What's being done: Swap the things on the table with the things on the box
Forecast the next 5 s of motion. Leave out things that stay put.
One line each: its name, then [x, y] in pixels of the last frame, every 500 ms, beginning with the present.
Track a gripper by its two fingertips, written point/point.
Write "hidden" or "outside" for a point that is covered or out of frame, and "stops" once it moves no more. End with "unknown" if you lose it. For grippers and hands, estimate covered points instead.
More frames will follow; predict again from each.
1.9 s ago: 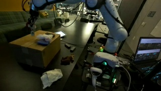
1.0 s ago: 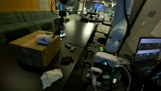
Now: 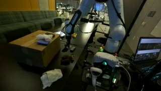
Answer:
red and white plush toy: [66, 48] [65, 51] [64, 54] stops
gripper: [69, 46]/[69, 47] [67, 48]/[65, 50] [69, 45]/[66, 47] [73, 45]/[69, 47] [75, 48]/[70, 50] [75, 49]/[70, 50] [75, 47]/[71, 48] stops

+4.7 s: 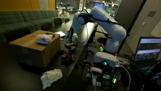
dark rectangular eraser: [73, 49] [73, 49] [73, 49] [73, 49] [73, 49] [72, 48] [71, 42] [70, 35] [67, 29] [57, 27] [48, 29]
gripper: [76, 48]/[71, 49] [76, 48]/[71, 49] [77, 48]/[72, 49] [77, 49]/[73, 49] [76, 50]/[74, 50] [73, 49]/[73, 49] [72, 46]/[71, 47] [72, 39]/[72, 40] [67, 30]/[66, 30] [56, 28]/[55, 29] [46, 31]/[45, 31]

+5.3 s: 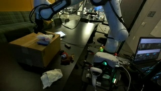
dark rectangular eraser: [42, 32] [38, 34] [34, 36] [34, 37] [34, 37] [33, 38] stops
gripper: [40, 33]/[39, 33] [34, 35]/[33, 35] [31, 36]/[30, 36] [34, 37]/[32, 37] [36, 33]/[31, 35] [35, 28]/[28, 30] [35, 26]/[30, 29] [39, 30]/[35, 34] [42, 32]/[39, 36] [46, 36]/[45, 41] [49, 40]/[48, 45]

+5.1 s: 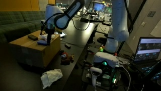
blue sponge: [43, 43] [43, 43] [43, 43] [43, 43] [43, 43] [43, 43] [44, 43] [44, 42] [44, 40] [44, 39] [51, 42]
gripper: [49, 40]/[49, 45] [48, 41]/[48, 46] [45, 41]/[45, 46] [44, 40]/[43, 45] [43, 39]/[43, 44] [43, 40]/[43, 45] [43, 41]/[43, 45] [43, 41]/[43, 43] [42, 42]/[42, 43] [42, 42]/[43, 43] [50, 45]/[50, 46]

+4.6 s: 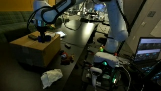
blue sponge: [45, 39] [52, 43] [57, 49] [59, 57] [59, 60] [58, 63] [58, 66] [59, 66] stops
gripper: [43, 42]/[43, 43] [51, 46]/[51, 47] [56, 52]/[56, 53] [58, 60]/[58, 61] [57, 64]/[57, 65] [56, 64]/[55, 65] [56, 61]/[53, 66] [55, 65]/[52, 71] [55, 71]/[52, 78] stops

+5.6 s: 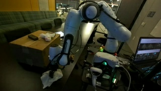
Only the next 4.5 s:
white cloth: [51, 78] [52, 77] [52, 76] [52, 74] [50, 72] [49, 65] [46, 53] [39, 42] [36, 38] [36, 38]
gripper: [56, 71]/[52, 77] [56, 71]/[53, 77] [55, 72]/[53, 75] [54, 72]/[53, 73] [52, 68]/[51, 70] [52, 62]/[52, 63] [48, 49]/[48, 50] [42, 37]/[41, 38] [39, 33]/[38, 34] [40, 33]/[37, 35]

